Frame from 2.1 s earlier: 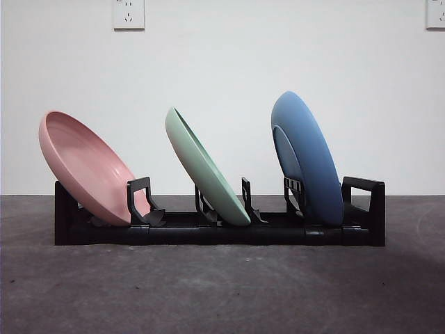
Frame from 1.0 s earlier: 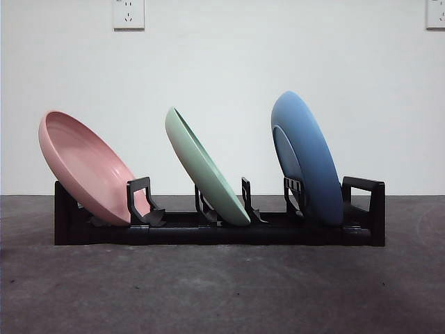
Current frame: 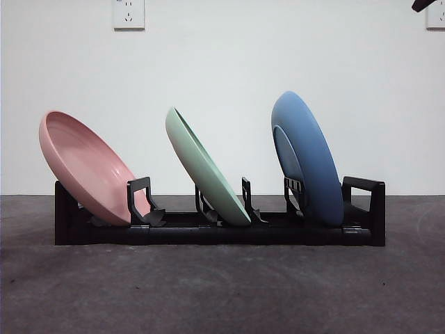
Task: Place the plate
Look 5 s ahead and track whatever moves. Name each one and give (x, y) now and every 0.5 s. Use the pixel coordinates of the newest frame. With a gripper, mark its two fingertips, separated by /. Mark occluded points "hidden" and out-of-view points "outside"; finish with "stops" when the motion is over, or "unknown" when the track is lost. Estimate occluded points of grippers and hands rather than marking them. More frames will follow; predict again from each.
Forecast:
blue plate: (308, 159) (308, 159) (308, 159) (307, 138) (310, 22) (311, 15) (287, 108) (212, 231) (222, 269) (222, 277) (222, 277)
right gripper: (393, 0)/(414, 10) (318, 23)/(341, 43) (279, 81)/(301, 93) (279, 101)/(284, 102) outside outside (267, 77)/(277, 80) (199, 249)/(209, 238) (191, 257)/(209, 248) (211, 101)/(253, 109) (387, 38)/(423, 54)

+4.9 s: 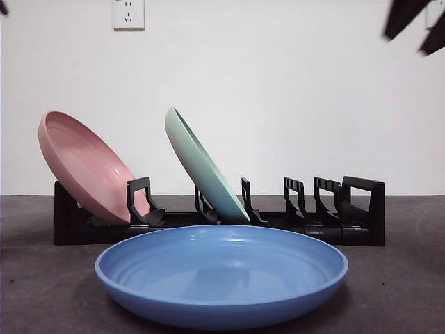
pink plate: (95, 168) (95, 168) (95, 168) (93, 168) (83, 144) (67, 64) (62, 50) (50, 87) (75, 155) (150, 230) (205, 255)
left gripper: (0, 24)/(7, 15) (13, 76)/(54, 72) (23, 106)/(70, 107) (34, 115)/(62, 116) (38, 102)/(46, 103) (15, 42)/(22, 42) outside outside outside (41, 207)/(50, 203) (75, 196)/(100, 183)

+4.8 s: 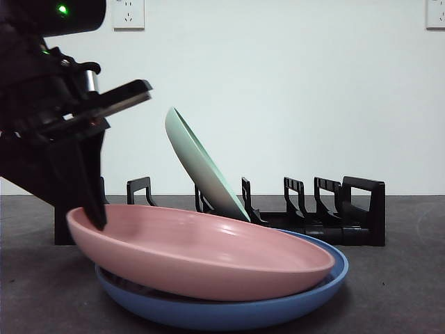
pink plate: (199, 252) (211, 259) (220, 264) stops
green plate: (207, 168) (207, 168) (207, 168) (207, 168) (207, 168) (207, 168) (199, 88) (195, 2) (251, 12) (197, 127) (214, 241)
left gripper: (92, 232)/(102, 230) (54, 152)/(98, 127) outside outside outside outside outside outside outside outside outside
right gripper: outside outside (367, 33)/(411, 63) (235, 16)/(273, 51) (167, 85)/(204, 111) (157, 116)/(180, 126) outside outside outside (176, 123)/(187, 119) (201, 261)/(211, 249)

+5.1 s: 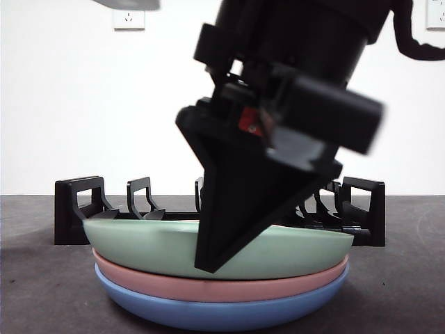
right gripper: (204, 270)/(214, 257) (255, 149)/(288, 137) (367, 110)/(409, 98) (406, 105)/(443, 93) (410, 104)/(444, 93) (410, 104)/(444, 93) (410, 104)/(444, 92) (431, 85)/(444, 74) outside outside outside

